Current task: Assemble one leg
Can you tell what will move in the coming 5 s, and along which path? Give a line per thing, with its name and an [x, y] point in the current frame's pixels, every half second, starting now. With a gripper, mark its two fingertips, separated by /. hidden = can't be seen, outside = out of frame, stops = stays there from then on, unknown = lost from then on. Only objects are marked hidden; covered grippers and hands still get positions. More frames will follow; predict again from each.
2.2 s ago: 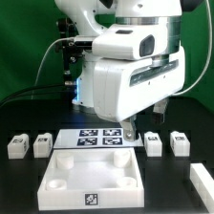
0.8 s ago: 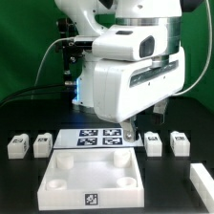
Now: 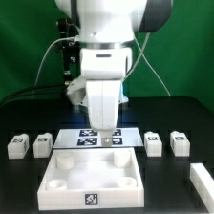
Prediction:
white square tabletop: [92, 179] [92, 179] [92, 179] [92, 180] [93, 180] [119, 187] [145, 194] [151, 194] [154, 194] stops
gripper: [106, 144]/[108, 129] [90, 162]/[88, 147] [89, 165]/[89, 153] [89, 160]/[89, 158] [89, 160]/[89, 158] [110, 165]/[110, 164] [133, 173]/[133, 171] [140, 173]/[139, 171] [141, 180]/[138, 166] [141, 182]/[137, 164] [141, 181]/[138, 164]

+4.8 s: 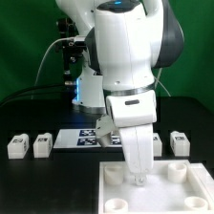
white table leg with tags: [180, 144] [180, 144] [180, 144] [180, 144] [180, 144] [180, 144] [180, 144] [180, 144] [181, 144] [182, 144] [183, 134]
gripper: [141, 182]/[137, 164] [144, 163]/[150, 148] [160, 150]/[182, 138] [166, 144]/[198, 137] [174, 140]/[205, 134] [169, 139]/[201, 135] [171, 140]/[202, 135] [170, 143]/[201, 139] [177, 142]/[194, 140] [179, 142]/[192, 140] [175, 134]/[189, 131]

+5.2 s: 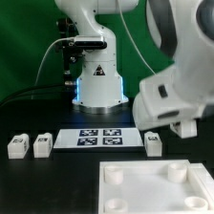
white table leg with tags: [184, 127] [184, 112] [178, 109] [173, 119] [172, 140] [212, 146] [203, 155] [182, 175] [187, 175] [192, 175] [197, 177]
gripper: [179, 120]/[194, 117] [178, 104]/[194, 100] [167, 79]/[187, 74] [144, 91]/[164, 90] [160, 127]/[179, 123] [199, 127]/outside [185, 137]/[206, 132] [164, 159]/[185, 154] [173, 155]/[193, 150] [182, 155]/[201, 150] [182, 163]/[201, 158]

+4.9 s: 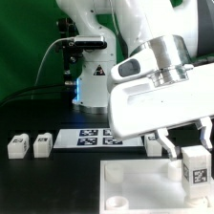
white table leg with tags: [196, 176] [200, 182] [199, 183] [198, 182] [198, 182] [198, 182] [198, 182] [198, 182] [199, 182] [200, 182] [194, 182]
gripper: [181, 158]/[200, 154] [187, 166]/[207, 162] [179, 169]/[212, 162] [174, 171]/outside [183, 170]/outside [179, 172]/outside [173, 172]/outside [183, 167]/outside [181, 179]/outside [187, 179]/[210, 177] [187, 177]/[204, 181]

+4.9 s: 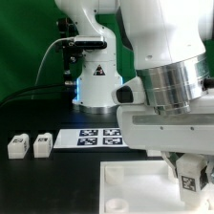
white table leg with tags: [193, 182] [198, 183] [199, 183] [199, 183] [199, 183] [197, 183] [196, 183] [198, 183] [199, 184] [199, 184] [197, 184]
gripper: [186, 178]/[205, 180] [198, 176]/[205, 184] [196, 172]/[208, 188] [181, 172]/outside [177, 179]/outside [188, 176]/[210, 175] [194, 172]/[207, 180] [195, 171]/[206, 183] [184, 166]/outside [174, 179]/outside [185, 176]/[212, 174]

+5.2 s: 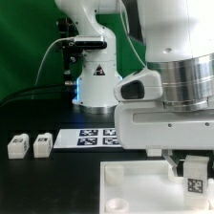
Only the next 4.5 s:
white square tabletop: [155, 194] [155, 192] [154, 192] [154, 194] [154, 194] [154, 194] [155, 193] [152, 188] [148, 190] [147, 193]
white table leg with tags: [196, 184] [198, 183] [199, 183] [198, 184] [198, 184] [196, 184] [196, 183] [196, 183] [189, 183] [186, 184]
gripper: [186, 175]/[208, 176] [195, 170]/[206, 179] [197, 167]/[205, 181] [178, 169]/outside [170, 176]/outside [179, 178]/[208, 175] [187, 172]/[205, 178] [197, 170]/[198, 181] [196, 170]/[192, 182] [197, 164]/[191, 189]

